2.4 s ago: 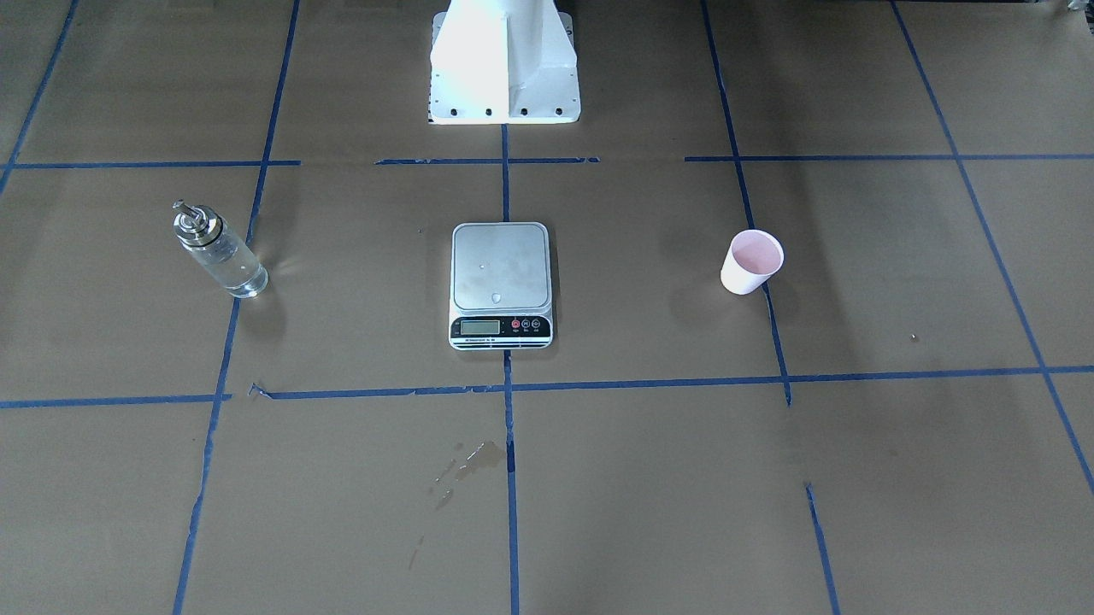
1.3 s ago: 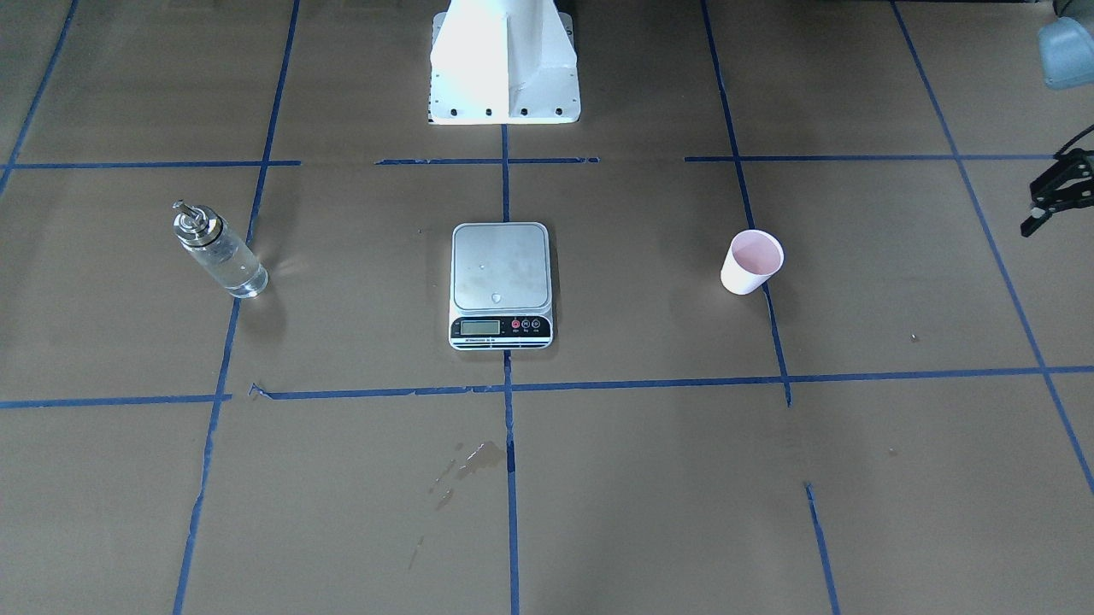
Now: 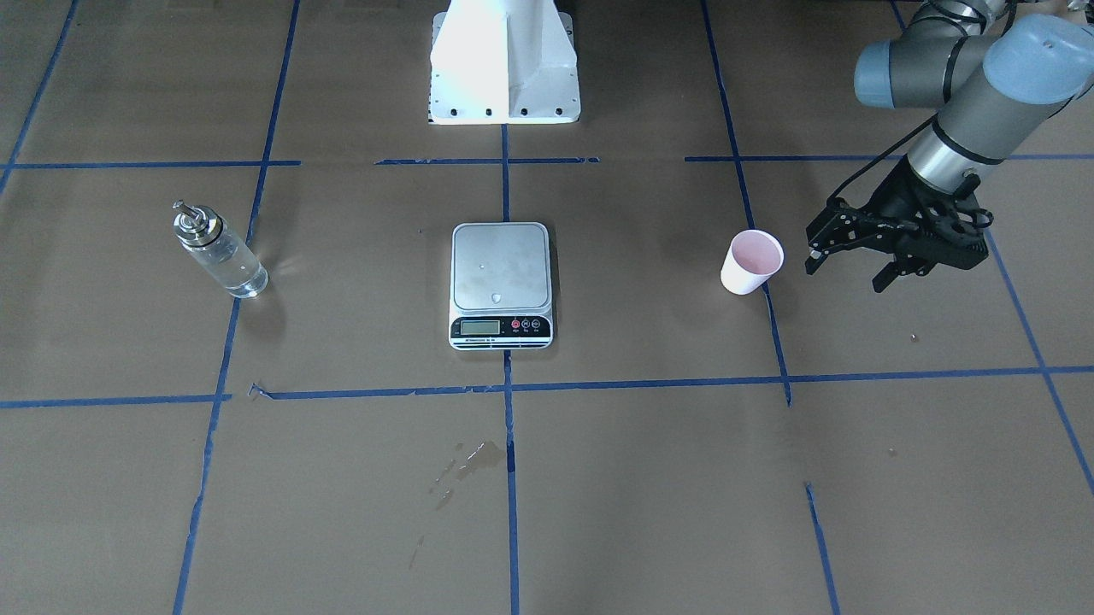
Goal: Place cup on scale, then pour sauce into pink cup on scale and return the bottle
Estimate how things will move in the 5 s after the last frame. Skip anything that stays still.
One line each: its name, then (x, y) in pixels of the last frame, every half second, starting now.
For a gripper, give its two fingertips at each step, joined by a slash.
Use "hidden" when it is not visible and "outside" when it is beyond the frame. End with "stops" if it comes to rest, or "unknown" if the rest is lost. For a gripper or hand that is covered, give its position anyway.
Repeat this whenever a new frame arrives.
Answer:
pink cup: (750, 261) (750, 261) (750, 261) (748, 260) (743, 256) (739, 253) (616, 246) (518, 243) (491, 249) stops
robot's left gripper: (872, 288)/(810, 269) (828, 266)/(771, 260) (805, 257)/(752, 255) (806, 260)/(752, 260) (784, 262)/(755, 262) (763, 253)/(761, 253) (667, 236)/(666, 237) (529, 233)/(527, 233) stops

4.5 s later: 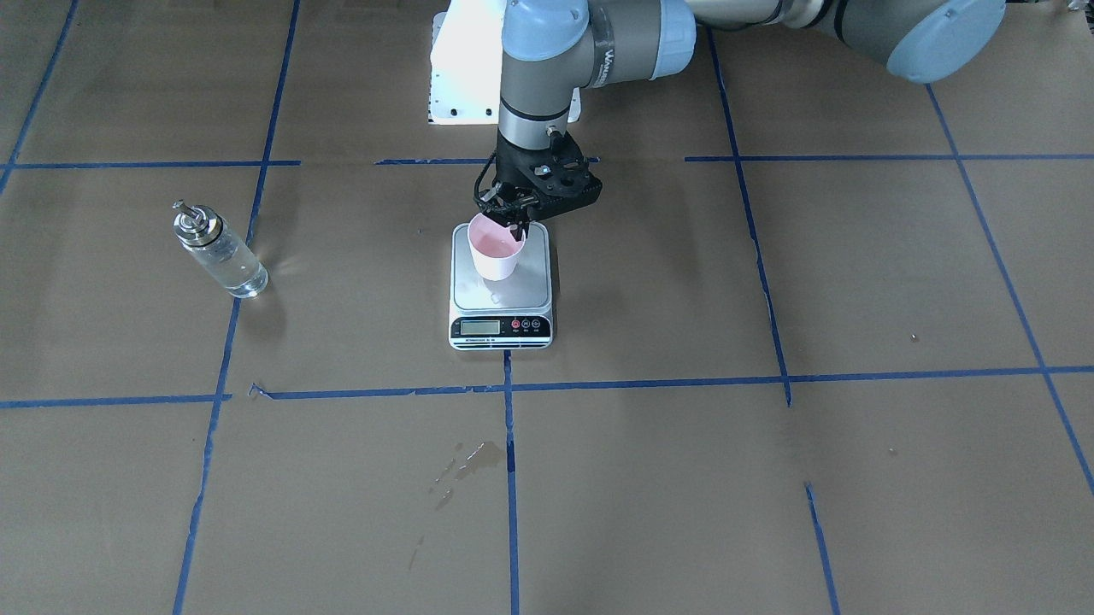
robot's left gripper: (518, 234)/(517, 234) (521, 234)/(519, 235) (548, 209)/(496, 222) (590, 178)/(522, 185) (694, 224)/(619, 226) (896, 273)/(810, 266) (986, 285)/(895, 273) (1043, 298)/(949, 282) (1060, 299)/(965, 283) stops
robot's right gripper: outside outside outside outside outside (40, 83)/outside (141, 115)/(78, 114) (191, 136)/(128, 134) (227, 175)/(166, 170) (251, 215)/(192, 211) (258, 230)/(200, 226)

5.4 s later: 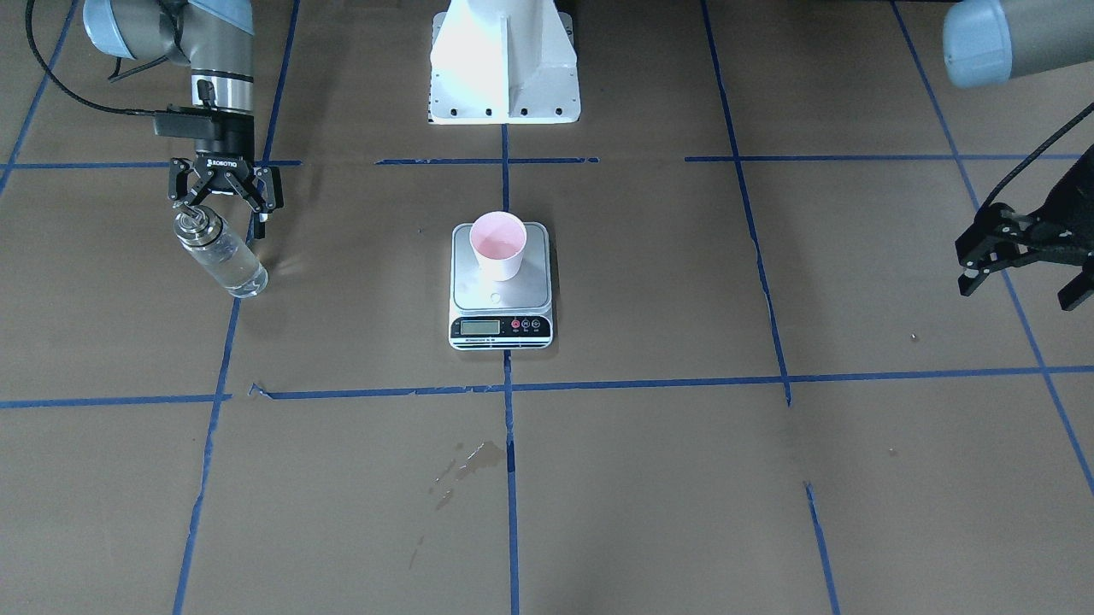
clear glass bottle with metal spout: (222, 253) (222, 253) (222, 253) (222, 253) (222, 253) (222, 254) (222, 257) (231, 257) (261, 252) (291, 248) (335, 233)
robot's left gripper: (1059, 305)/(966, 290) (1058, 308)/(965, 294) (1058, 309)/(965, 294) (1061, 308)/(967, 294) (1057, 307)/(964, 292) (1055, 307)/(962, 292) (1045, 304)/(954, 289) (1046, 302)/(955, 288) (1061, 303)/(970, 287) outside/(1023, 274) outside/(1060, 268)
robot's right gripper: (260, 239)/(201, 234) (254, 244)/(194, 239) (254, 246)/(194, 241) (275, 250)/(215, 245) (264, 267)/(203, 261) (254, 287)/(194, 279) (253, 292)/(208, 288) (269, 288)/(217, 288) (302, 283)/(246, 287) (308, 281)/(258, 282) (362, 256)/(329, 253)

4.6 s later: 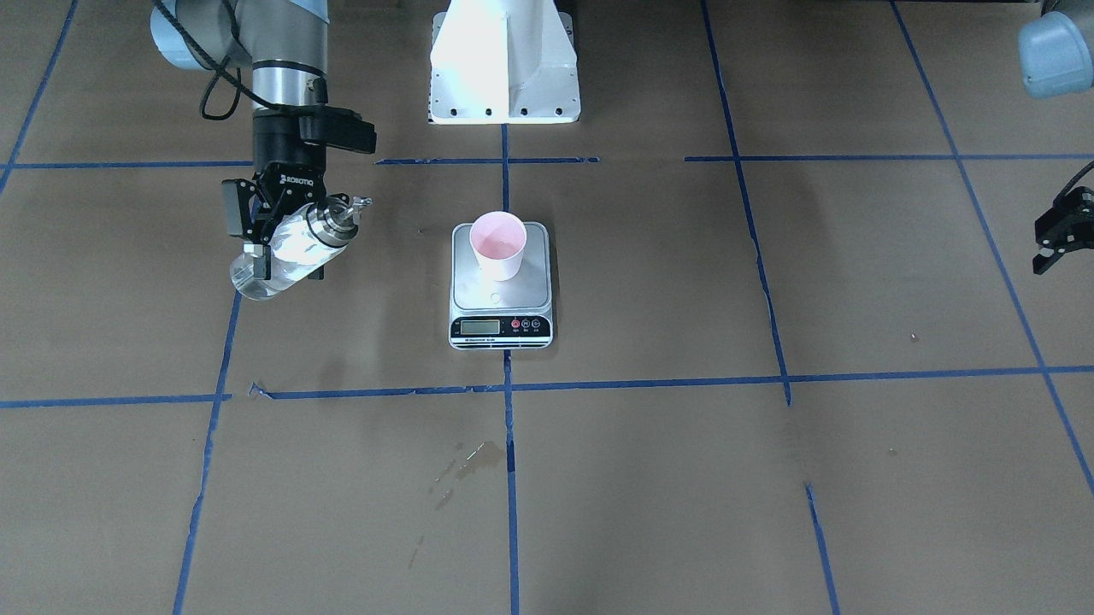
clear glass bottle with metal spout: (297, 248) (344, 229) (375, 221) (370, 232) (366, 232) (366, 230) (368, 226) (371, 222) (371, 216) (361, 199) (334, 199)
robot's left gripper: outside/(1037, 271) outside/(1061, 268) outside/(1063, 269) outside/(1065, 269) outside/(1071, 269) outside/(1077, 268) outside/(1082, 268) outside/(1090, 269) outside/(1092, 269) outside outside
robot's right gripper: (315, 279)/(267, 279) (369, 250)/(340, 247) (374, 248)/(356, 243) (364, 261)/(357, 253) (354, 260)/(356, 250) (346, 258)/(353, 246) (349, 256)/(354, 244) (363, 252)/(356, 239) (371, 245)/(353, 233) (366, 231)/(330, 220) (362, 232)/(310, 228)

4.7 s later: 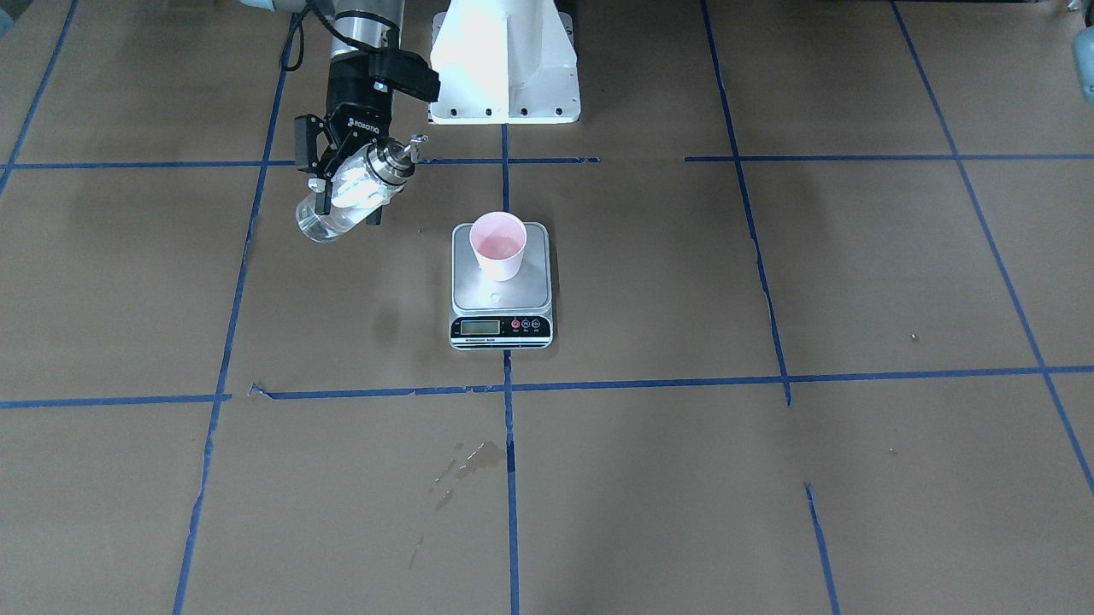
clear glass bottle with metal spout: (356, 190) (313, 208) (270, 226) (236, 244) (211, 260) (208, 265) stops
robot's right gripper: (371, 223)/(326, 214) (341, 244)/(287, 240) (307, 254)/(253, 255) (267, 275)/(218, 281) (247, 286)/(200, 295) (245, 291)/(198, 300) (247, 290)/(200, 299) (245, 292)/(198, 301) (254, 283)/(193, 297) stops

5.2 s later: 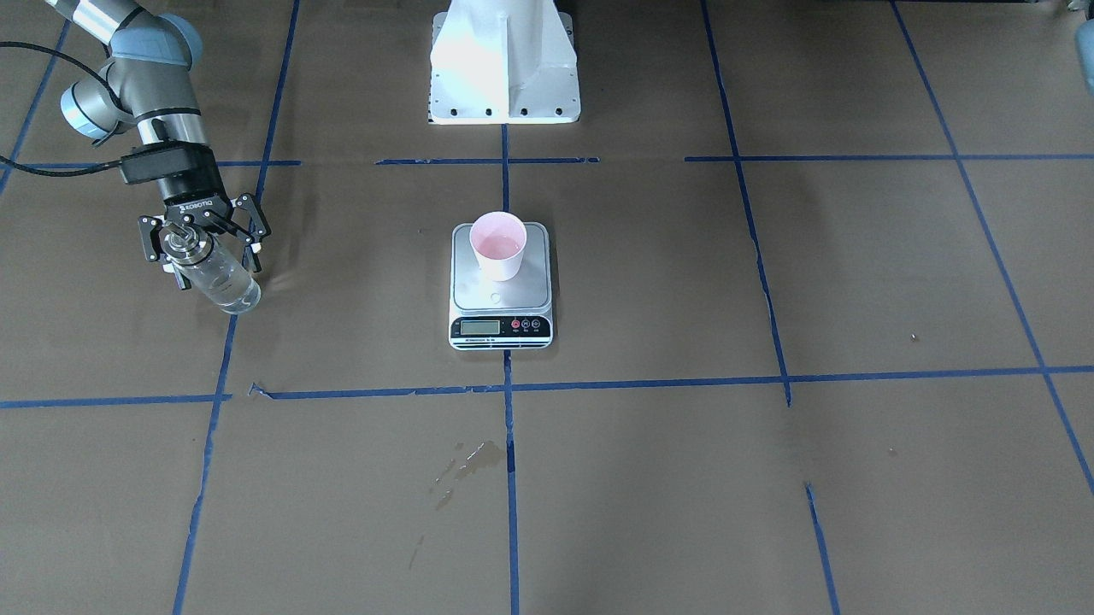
robot's right gripper: (258, 273)/(193, 290) (255, 264)/(191, 282) (244, 237)/(181, 256) (240, 193)/(175, 210) (201, 155)/(133, 166) (133, 135)/(61, 149) (10, 158)/outside outside outside stops

